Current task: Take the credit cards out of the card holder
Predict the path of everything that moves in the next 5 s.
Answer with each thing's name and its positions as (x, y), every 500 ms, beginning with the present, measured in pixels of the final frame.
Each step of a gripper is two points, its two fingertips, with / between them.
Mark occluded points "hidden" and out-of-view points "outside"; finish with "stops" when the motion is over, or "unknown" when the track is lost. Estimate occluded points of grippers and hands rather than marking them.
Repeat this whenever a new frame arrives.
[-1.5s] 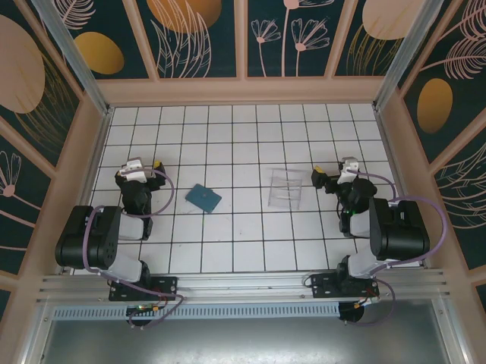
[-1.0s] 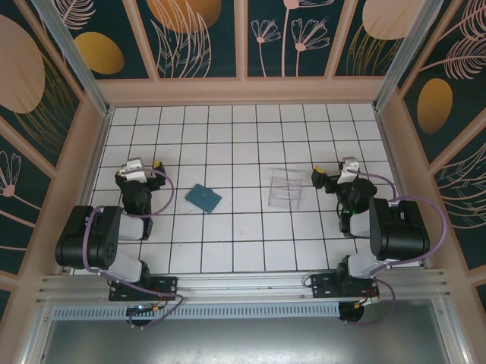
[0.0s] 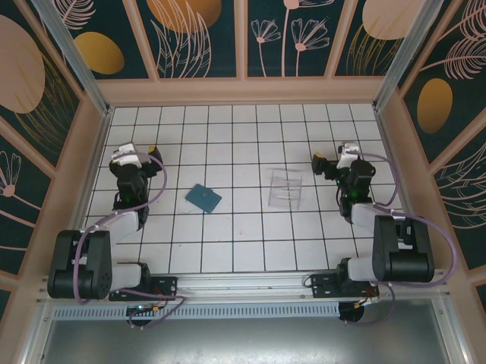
teal card holder: (204, 199) (204, 199) (204, 199) (204, 199) (204, 199) (204, 199) (203, 199) (210, 217) (218, 234) stops
clear acrylic rack: (286, 190) (286, 190) (286, 190) (286, 190) (271, 181) (254, 176) stops
robot's left gripper: (123, 156)/(150, 148) (160, 154)/(183, 148) (170, 170)/(193, 165) (169, 170)/(193, 165) (174, 173)/(196, 168) (190, 185)/(212, 184) (187, 187)/(209, 189) (202, 198)/(219, 203) (212, 210)/(231, 219) (183, 219)/(200, 219) (183, 225)/(199, 225)
robot's right gripper: (318, 154)/(342, 153) (302, 165)/(318, 168) (303, 174)/(311, 175) (299, 177)/(304, 178) (286, 169)/(287, 169) (267, 163)/(269, 163) (267, 162)/(273, 162) (272, 155)/(279, 155) (267, 162)/(274, 161) (256, 166)/(263, 163) (252, 171)/(259, 167)

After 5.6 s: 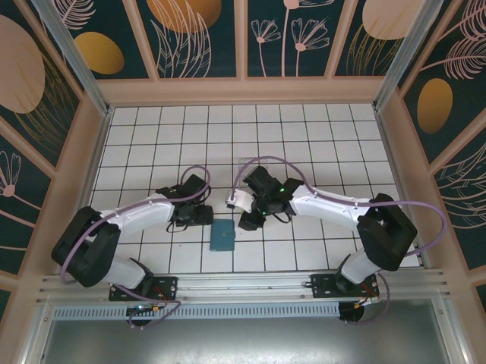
teal card holder: (222, 235) (222, 235) (222, 235) (224, 233) (225, 230) (227, 228) (229, 226) stops
robot's left gripper: (189, 220)/(207, 219) (175, 213)/(190, 204) (177, 213)/(192, 202) (182, 215)/(196, 205) (190, 215)/(201, 207) (203, 222)/(212, 216) (210, 225)/(217, 221) (213, 224)/(220, 221) stops
robot's right gripper: (241, 224)/(244, 215) (227, 232)/(228, 223) (224, 238)/(225, 229) (224, 235)/(225, 230) (226, 231)/(227, 227) (231, 224)/(233, 220) stops

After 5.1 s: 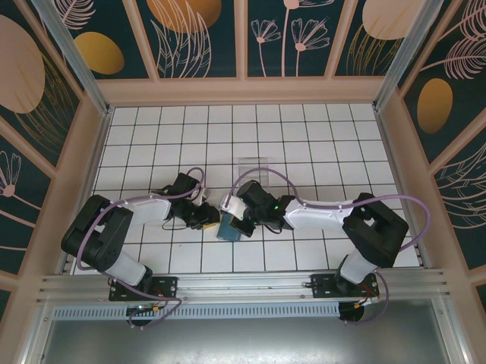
teal card holder: (232, 227) (230, 227) (230, 228) (233, 230) (233, 230) (233, 230) (231, 228) (227, 223) (226, 219) (229, 218) (236, 220)
robot's left gripper: (215, 224)/(220, 222) (215, 224)/(220, 222) (215, 224)/(220, 222) (210, 220)/(216, 218) (192, 207)/(200, 203) (193, 208)/(201, 204) (194, 209)/(202, 205) (212, 211)/(222, 208) (215, 211)/(225, 207) (216, 210)/(220, 209) (216, 213)/(218, 212)
robot's right gripper: (232, 222)/(232, 221) (230, 223)/(230, 222) (225, 218)/(226, 218) (230, 206)/(238, 199) (230, 215)/(247, 214) (237, 224)/(249, 224) (245, 225)/(245, 225) (239, 214)/(239, 214) (237, 207)/(237, 208) (247, 210)/(248, 211) (256, 210)/(256, 210)

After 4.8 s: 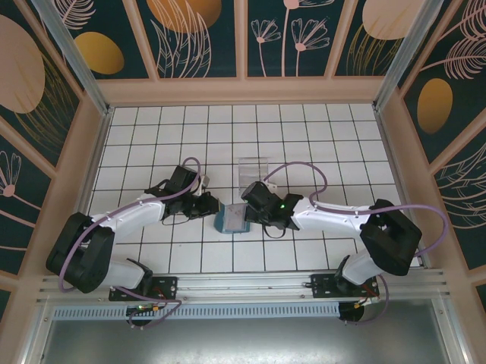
teal card holder: (232, 218) (241, 223) (251, 227) stops
robot's left gripper: (216, 210)/(219, 209) (216, 222)/(219, 222) (213, 231)/(216, 230) (218, 209)/(222, 208) (254, 211)/(258, 211) (254, 218)/(259, 218) (245, 218)/(250, 218) (238, 219)/(243, 219) (248, 210)/(253, 210) (264, 215)/(268, 216) (253, 217)/(258, 218)
robot's right gripper: (254, 211)/(255, 211) (262, 215)/(262, 215) (272, 225)/(273, 225) (271, 215)/(279, 217) (273, 211)/(279, 212) (276, 212)/(281, 214) (259, 211)/(263, 213) (255, 214)/(260, 216) (265, 223)/(266, 223) (274, 229)/(275, 230) (274, 228)/(275, 228)

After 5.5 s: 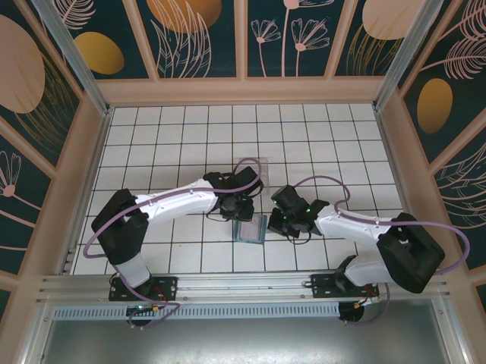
teal card holder: (250, 227) (244, 227) (242, 227) (241, 227) (240, 227) (240, 227) (238, 226) (237, 225) (240, 224) (244, 222) (244, 222)
robot's left gripper: (241, 216)/(247, 216) (231, 220)/(235, 220) (233, 224)/(238, 223) (232, 226)/(237, 224) (234, 227)/(240, 226) (235, 227)/(241, 226) (232, 224)/(238, 223) (230, 223)/(235, 223) (231, 222)/(237, 221) (236, 220)/(241, 218) (239, 222)/(243, 220)
robot's right gripper: (272, 227)/(273, 227) (264, 222)/(267, 223) (258, 222)/(265, 224) (258, 223)/(264, 225) (258, 222)/(261, 223) (258, 222)/(261, 223) (258, 222)/(261, 223) (258, 222)/(261, 223) (262, 217)/(263, 218) stops

